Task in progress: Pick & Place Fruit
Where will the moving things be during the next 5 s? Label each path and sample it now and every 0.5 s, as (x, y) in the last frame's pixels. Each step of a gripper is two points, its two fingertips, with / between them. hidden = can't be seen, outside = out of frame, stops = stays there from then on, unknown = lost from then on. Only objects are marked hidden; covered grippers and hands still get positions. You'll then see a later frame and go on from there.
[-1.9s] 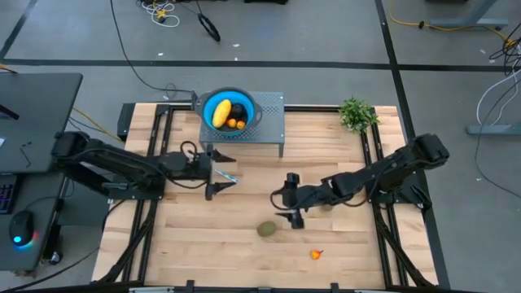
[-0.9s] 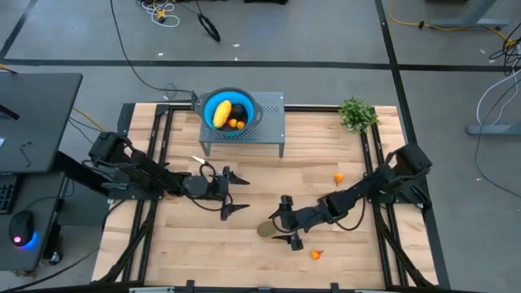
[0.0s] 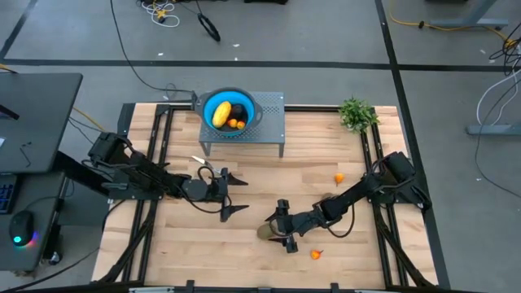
brown kiwi: (266, 231) (265, 230) (263, 229) (266, 220) (272, 205) (267, 203) (261, 201) stops
robot's left gripper: (248, 185)/(249, 206) (248, 184)/(249, 206) (247, 185)/(249, 206) (247, 185)/(249, 206) (250, 188)/(249, 209) (256, 190)/(258, 212) (254, 186)/(257, 207) (252, 189)/(255, 209) (253, 189)/(255, 210) (256, 193)/(256, 214) (257, 194)/(258, 214)
robot's right gripper: (268, 240)/(266, 221) (268, 236)/(266, 220) (265, 236)/(263, 220) (266, 235)/(263, 220) (273, 212)/(275, 196) (269, 208)/(272, 193) (263, 206)/(267, 192) (260, 210)/(262, 195) stops

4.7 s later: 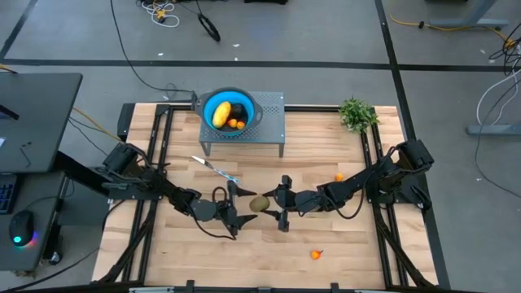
brown kiwi: (260, 204) (259, 205) (259, 206) (258, 205) (258, 205) (258, 205) (258, 206) (258, 206) (257, 201) (246, 176) (229, 141)
robot's left gripper: (256, 194)/(257, 215) (260, 194)/(260, 214) (260, 195)/(259, 212) (260, 196)/(259, 212) (259, 197)/(259, 210) (259, 198)/(259, 209) (260, 199)/(259, 211) (259, 199)/(259, 211) (257, 196)/(258, 210) (246, 171)/(253, 185) (213, 110)/(224, 121)
robot's right gripper: (261, 211)/(263, 196) (261, 211)/(262, 197) (260, 212)/(262, 198) (260, 211)/(261, 197) (260, 211)/(261, 197) (260, 211)/(261, 197) (260, 211)/(261, 197) (259, 213)/(261, 195) (270, 205)/(273, 186) (275, 200)/(279, 182) (274, 200)/(279, 182)

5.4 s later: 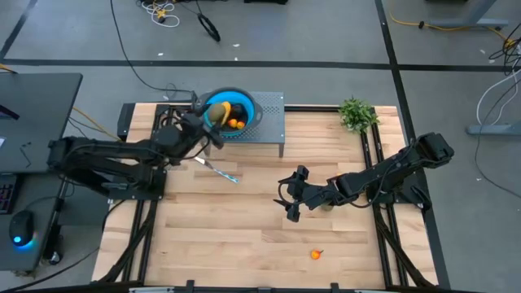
brown kiwi: (216, 113) (229, 123) stops
robot's left gripper: (212, 104)/(225, 115) (218, 108)/(233, 123) (229, 131)/(239, 149) (244, 169)/(249, 188) (254, 181)/(258, 200) (254, 181)/(259, 200) (256, 178)/(260, 197) stops
robot's right gripper: (274, 200)/(278, 182) (274, 200)/(279, 183) (276, 203)/(280, 185) (301, 214)/(304, 197) (321, 214)/(328, 199) (323, 208)/(331, 194) (315, 209)/(322, 194) (323, 204)/(329, 188) (324, 209)/(327, 192) (323, 206)/(327, 190) (323, 205)/(326, 193)

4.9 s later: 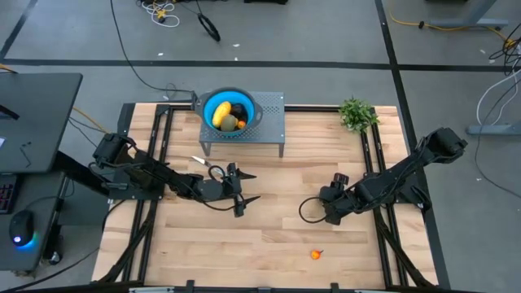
brown kiwi: hidden (309, 208) (290, 201) (275, 207) (264, 212) stops
robot's left gripper: (256, 177)/(260, 196) (256, 177)/(260, 196) (259, 194)/(258, 214) (260, 205)/(256, 221) (260, 206)/(254, 222) (263, 206)/(257, 221) (265, 201)/(258, 217) (265, 201)/(259, 217) (273, 203)/(266, 218) stops
robot's right gripper: (323, 204)/(326, 193) (309, 212)/(312, 200) (286, 205)/(288, 192) (273, 215)/(273, 202) (263, 218)/(262, 205) stops

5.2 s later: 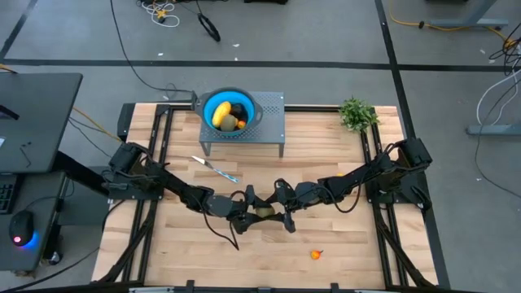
brown kiwi: (265, 210) (264, 210) (262, 208) (260, 206) (258, 202) (256, 199) (253, 188) (241, 151) (230, 115) (224, 94) (227, 96)
robot's left gripper: (271, 206)/(267, 217) (270, 207)/(265, 218) (269, 206)/(264, 217) (267, 203)/(262, 213) (264, 197)/(260, 207) (261, 194)/(259, 204) (258, 185)/(258, 196) (248, 136)/(256, 148) (222, 89)/(236, 99) (221, 87)/(235, 96) (221, 87)/(238, 100)
robot's right gripper: (264, 219)/(263, 205) (265, 221)/(262, 204) (266, 222)/(263, 205) (265, 220)/(263, 203) (271, 216)/(270, 198) (275, 209)/(275, 191) (280, 206)/(280, 188) (280, 207)/(280, 189) (272, 191)/(275, 172) stops

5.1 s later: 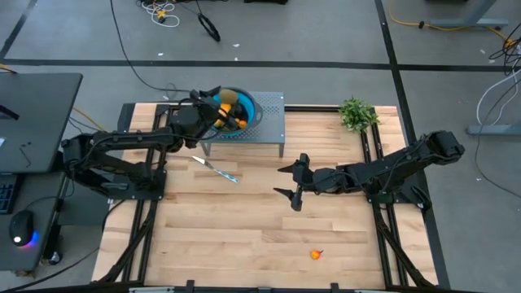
robot's left gripper: (221, 87)/(238, 100) (226, 94)/(243, 110) (238, 116)/(247, 140) (245, 131)/(249, 154) (242, 143)/(248, 165) (240, 144)/(247, 166) (245, 140)/(249, 163) (247, 163)/(245, 186) (238, 174)/(237, 196) (238, 174)/(239, 196) (240, 174)/(242, 195)
robot's right gripper: (274, 188)/(278, 171) (274, 188)/(278, 171) (279, 182)/(285, 165) (287, 176)/(294, 158) (284, 162)/(292, 143) (283, 159)/(291, 141) (286, 172)/(293, 155) (304, 195)/(310, 179) (328, 206)/(336, 191) (336, 193)/(348, 181) (334, 180)/(349, 172)

